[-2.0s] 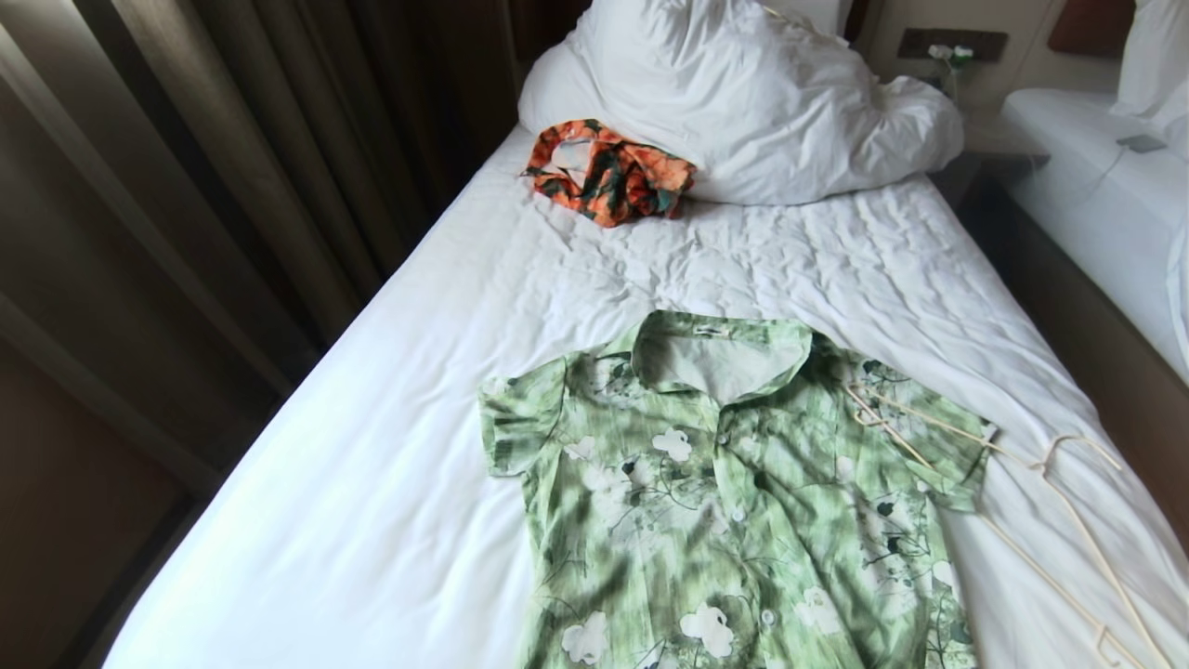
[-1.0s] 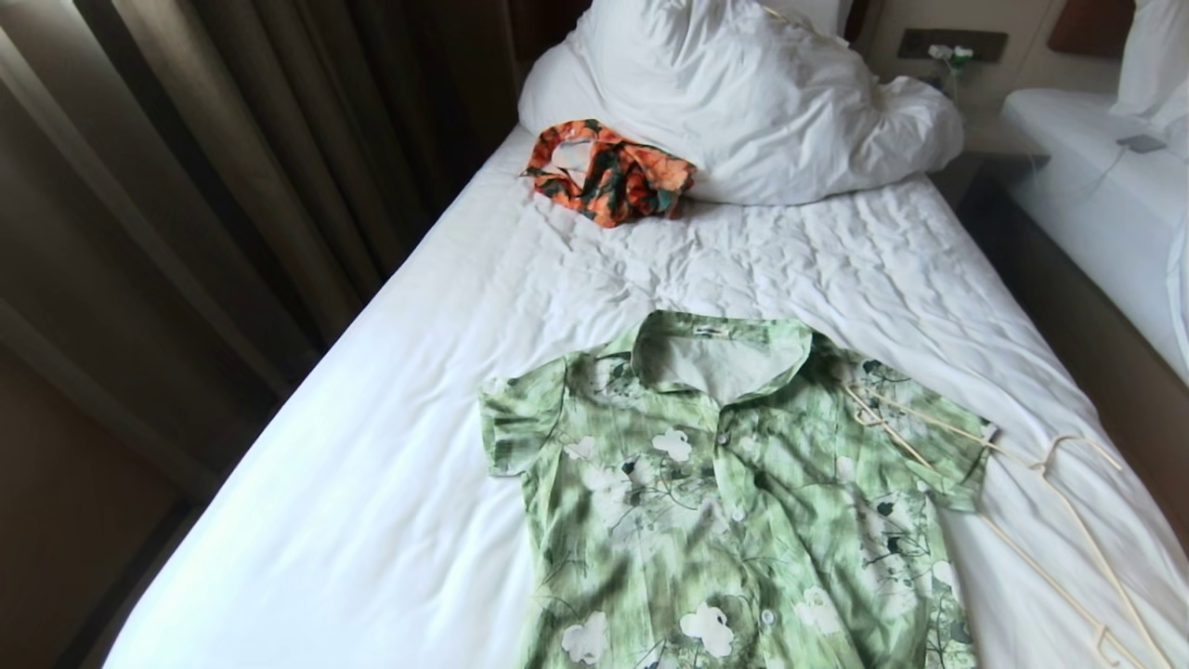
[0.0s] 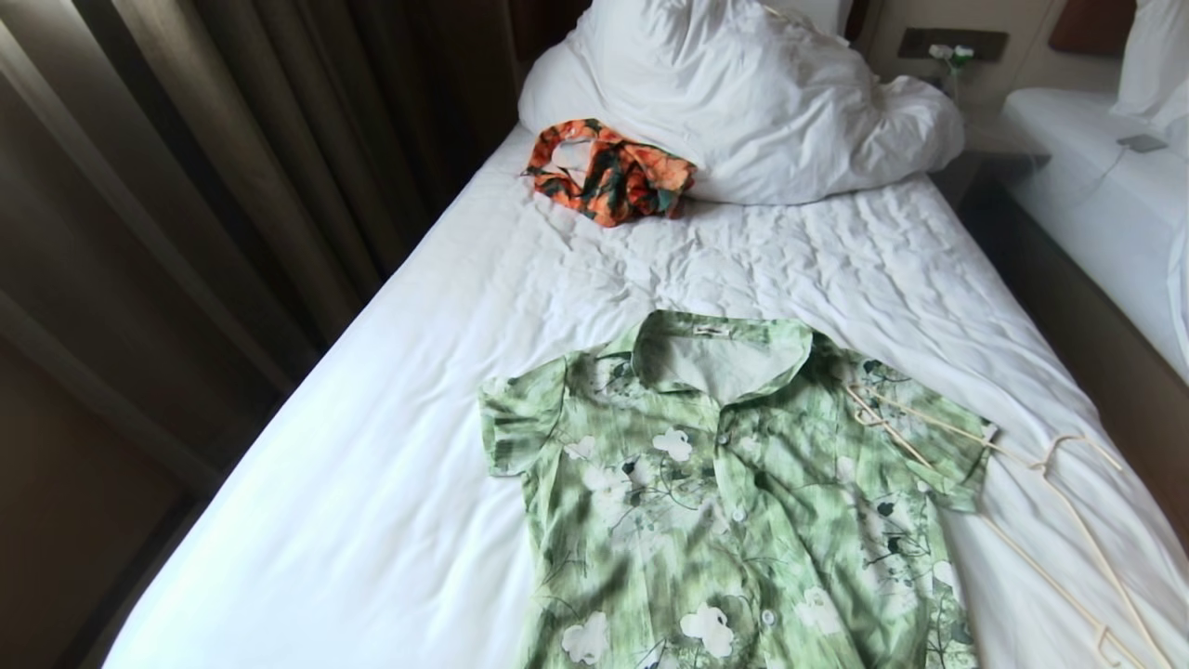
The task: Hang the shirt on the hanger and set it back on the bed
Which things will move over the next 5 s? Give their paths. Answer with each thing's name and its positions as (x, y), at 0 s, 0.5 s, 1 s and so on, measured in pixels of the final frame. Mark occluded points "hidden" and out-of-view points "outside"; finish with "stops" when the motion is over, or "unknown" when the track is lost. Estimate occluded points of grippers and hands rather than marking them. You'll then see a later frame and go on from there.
robot's right gripper: outside (1073, 464) (1095, 505) (1116, 521) (1138, 526) (1122, 553) (1118, 541) (1107, 550) (1084, 544) (1060, 537) (1056, 531)

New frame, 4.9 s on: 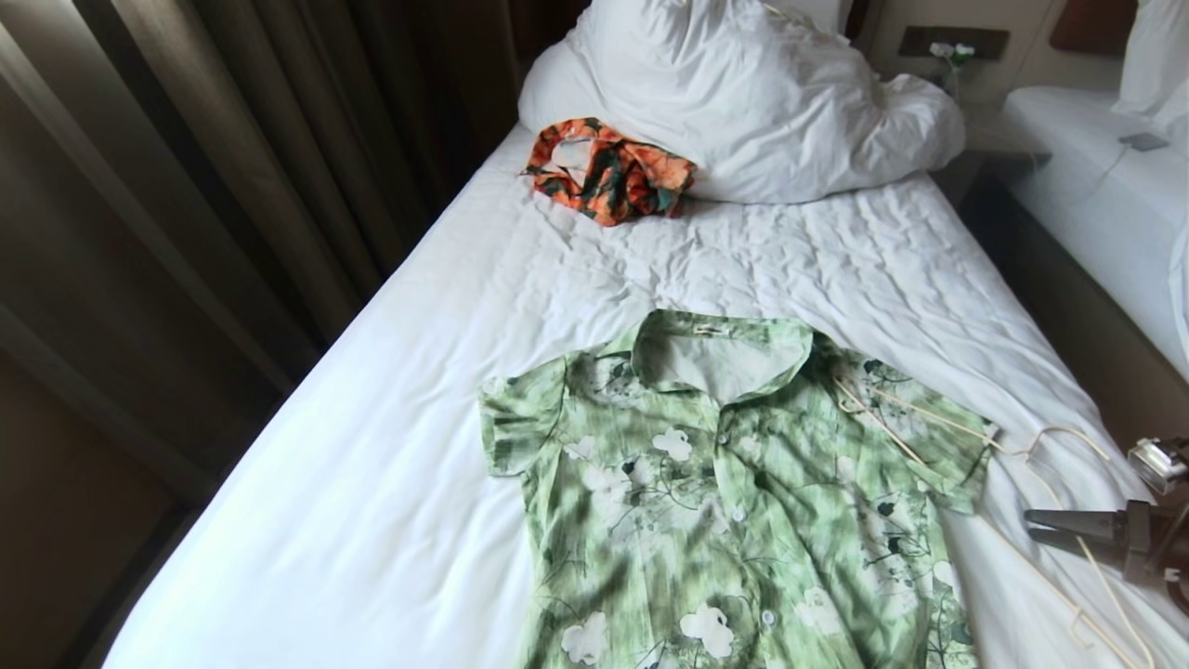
cream wire hanger: (1013, 511) (1009, 506) (1026, 481) (1052, 428) (1038, 403) (1023, 378) (1013, 358) (1032, 363) (1051, 369) (1061, 372) (1062, 372)
robot's left gripper: outside outside outside outside outside outside outside outside outside outside (123, 612)
robot's right gripper: (1057, 531) (1058, 530) (1076, 502) (1111, 452) (1130, 434) (1118, 410) (1077, 394) (1076, 394) (1118, 419) (1145, 420) (1145, 418)

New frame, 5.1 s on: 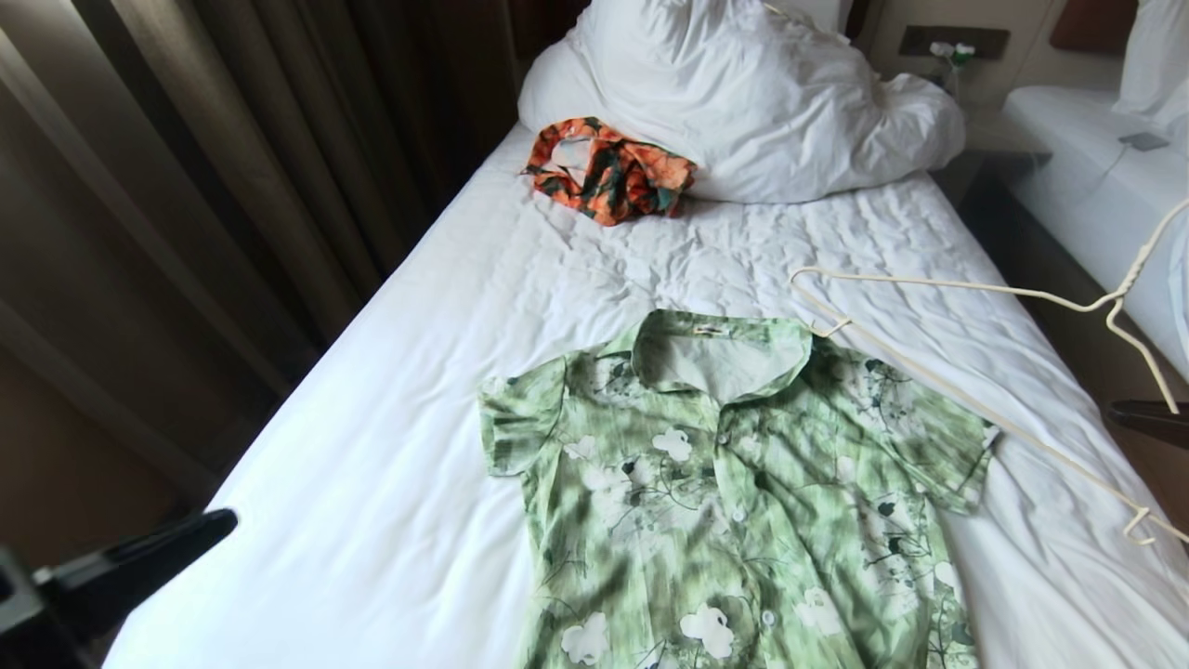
cream wire hanger: (1063, 372) (1060, 357) (1046, 357) (1045, 360) (1044, 362) (1044, 367) (1044, 369) (1043, 370) (1034, 367) (1000, 370) (957, 375)
robot's left gripper: (192, 539) (461, 380) (561, 348) (590, 363) (618, 368) (634, 357) (632, 357) (629, 353) (631, 338) (635, 320) (632, 295)
robot's right gripper: (1146, 417) (1143, 401) (1125, 401) (1124, 403) (1122, 405) (1121, 408) (1120, 409) (1117, 411) (1109, 408) (1075, 392) (1031, 409)

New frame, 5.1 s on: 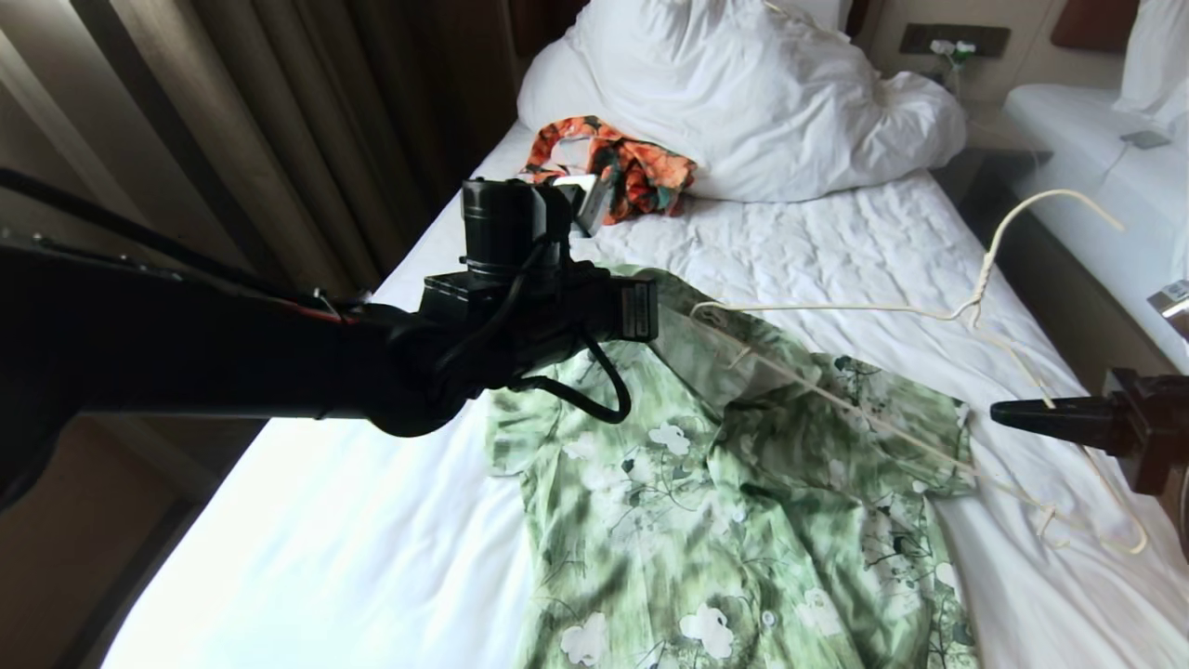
green floral shirt: (730, 489) (730, 487) (731, 485) (741, 490) (757, 499) (762, 515) (759, 525) (756, 531) stops
cream wire hanger: (951, 375) (921, 377) (894, 378) (878, 375) (860, 379) (842, 410) (825, 431) (808, 443) (792, 454) (779, 433) (769, 451)
robot's left gripper: (634, 293) (645, 299) (687, 308) (784, 333) (879, 340) (938, 416) (911, 423) (879, 446) (840, 490) (755, 552) (621, 506)
robot's right gripper: (1028, 414) (1006, 423) (972, 413) (967, 396) (938, 415) (930, 458) (928, 468) (922, 458) (903, 463) (890, 447) (887, 462)

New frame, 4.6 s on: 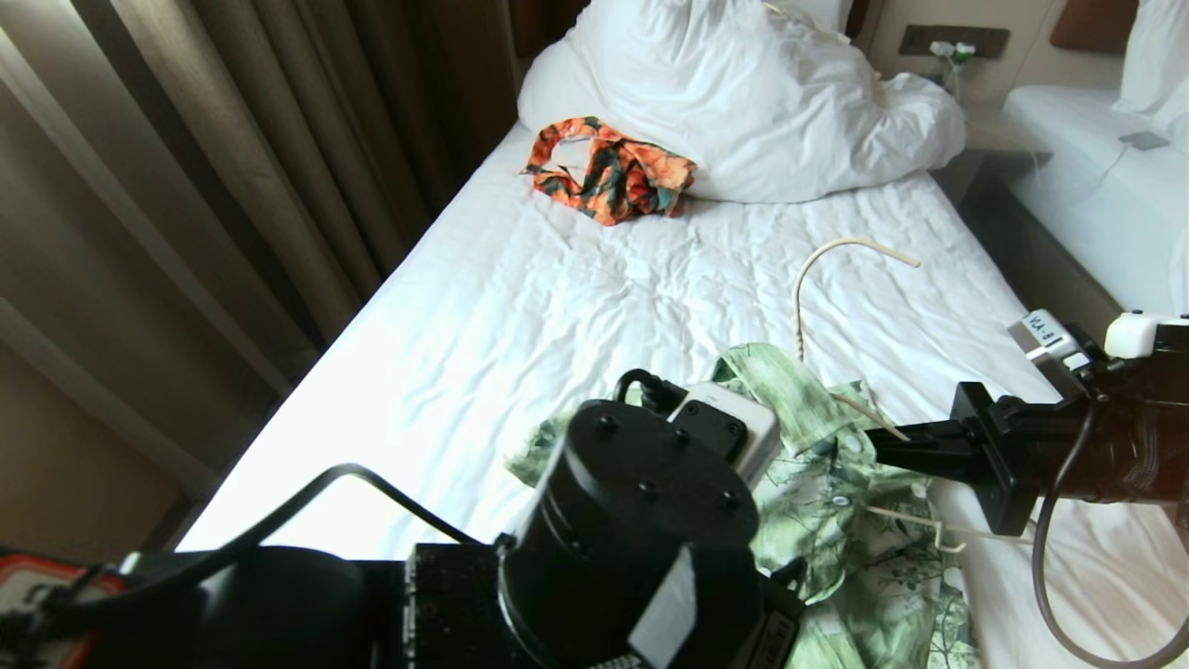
green floral shirt: (754, 526) (747, 531) (748, 536) (749, 542) (748, 546) (743, 545) (746, 544) (747, 544) (746, 545) (742, 550) (739, 552)
cream wire hanger: (778, 427) (766, 457) (752, 486) (737, 514) (722, 541) (717, 542) (723, 535) stops
robot's left gripper: (737, 546) (583, 501) (432, 469) (401, 477) (490, 476) (568, 501) (618, 504) (645, 500) (659, 499) stops
robot's right gripper: (889, 448) (884, 467) (874, 488) (850, 542) (840, 559) (834, 559) (839, 555) stops

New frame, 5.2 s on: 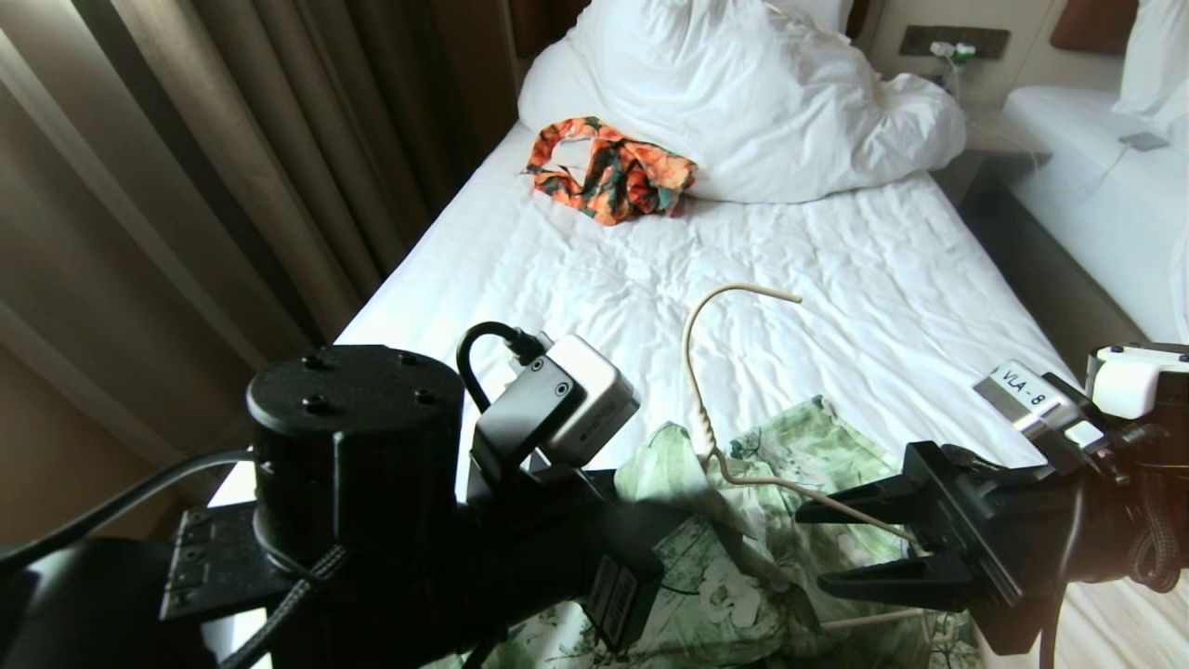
green floral shirt: (739, 552) (743, 554) (750, 555) (757, 556) (767, 561) (785, 573) (794, 580) stops
cream wire hanger: (728, 524) (718, 494) (713, 491) (709, 488) (710, 506) (724, 573) (740, 588) (749, 597) stops
robot's left gripper: (660, 494) (673, 482) (681, 480) (684, 495) (682, 544) (686, 605) (721, 617) (722, 629) stops
robot's right gripper: (845, 552) (869, 485) (911, 371) (930, 390) (940, 419) (914, 412) (815, 431) (740, 458) (737, 510) (738, 522) (739, 523)

